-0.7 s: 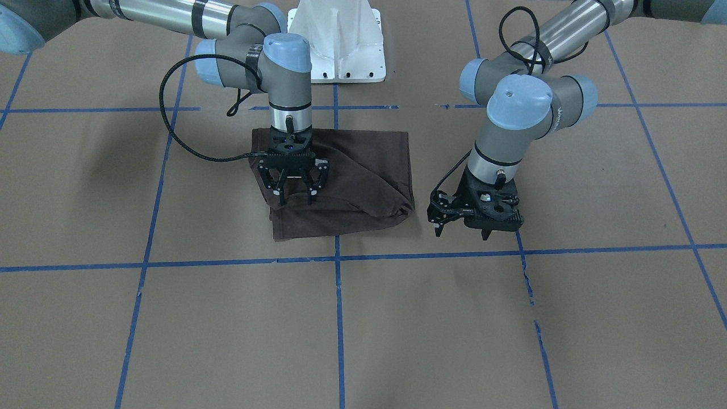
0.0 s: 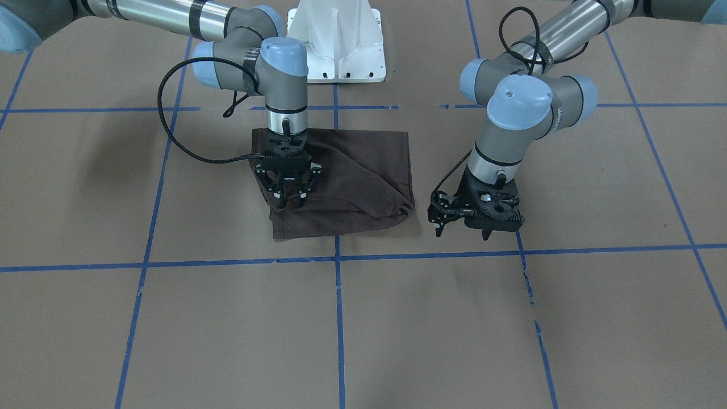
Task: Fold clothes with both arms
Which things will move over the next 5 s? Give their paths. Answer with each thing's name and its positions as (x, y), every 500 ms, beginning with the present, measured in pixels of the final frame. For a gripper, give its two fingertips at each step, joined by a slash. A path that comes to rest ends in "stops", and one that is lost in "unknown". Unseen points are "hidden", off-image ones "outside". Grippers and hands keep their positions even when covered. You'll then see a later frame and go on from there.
robot's left gripper: (483, 237)/(440, 234) (482, 237)/(440, 234) (482, 238)/(439, 234) (480, 237)/(438, 233) (448, 219)/(409, 219) (434, 212)/(396, 213) (440, 215)/(402, 217) (444, 219)/(407, 221) (447, 219)/(408, 218) (494, 201)/(453, 198) (603, 189)/(557, 180)
robot's right gripper: (300, 206)/(282, 206) (287, 211)/(286, 211) (278, 221)/(278, 221) (286, 225)/(269, 225) (286, 227)/(242, 230) (283, 226)/(237, 230) (281, 226)/(235, 230) (280, 226)/(234, 230) (277, 222)/(231, 226) (201, 207)/(149, 214) (35, 200)/outside

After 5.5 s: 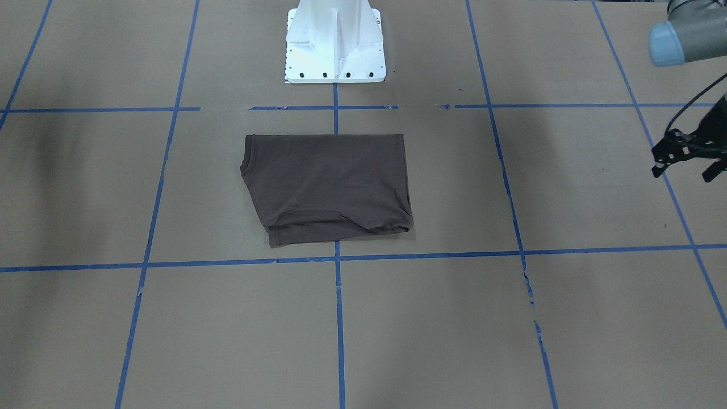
robot's left gripper: (699, 179)/(652, 174) outside/(718, 151) outside/(725, 139) outside/(715, 129) outside/(716, 129) outside/(725, 126) outside outside stops

